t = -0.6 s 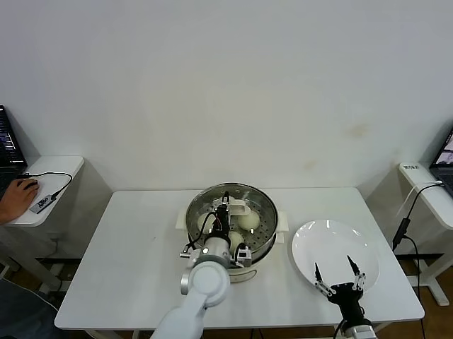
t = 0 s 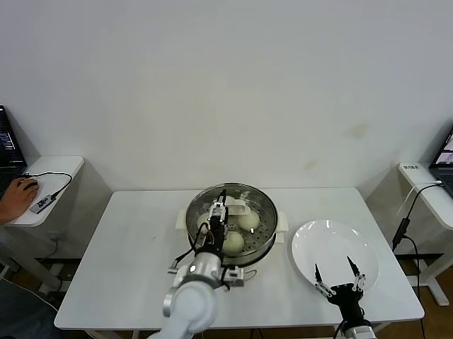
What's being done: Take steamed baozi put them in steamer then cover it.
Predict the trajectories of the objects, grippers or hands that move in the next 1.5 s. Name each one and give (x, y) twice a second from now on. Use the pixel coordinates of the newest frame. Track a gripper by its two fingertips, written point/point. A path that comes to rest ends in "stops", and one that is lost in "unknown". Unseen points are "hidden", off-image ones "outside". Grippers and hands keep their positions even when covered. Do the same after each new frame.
robot's left gripper: (226, 190)/(229, 206) (193, 212)/(213, 233) (140, 253)/(173, 260) (124, 283)/(157, 282)
robot's right gripper: (347, 256)/(317, 262) (348, 260)/(318, 267) (346, 269)/(316, 276) (332, 282)/(302, 290)

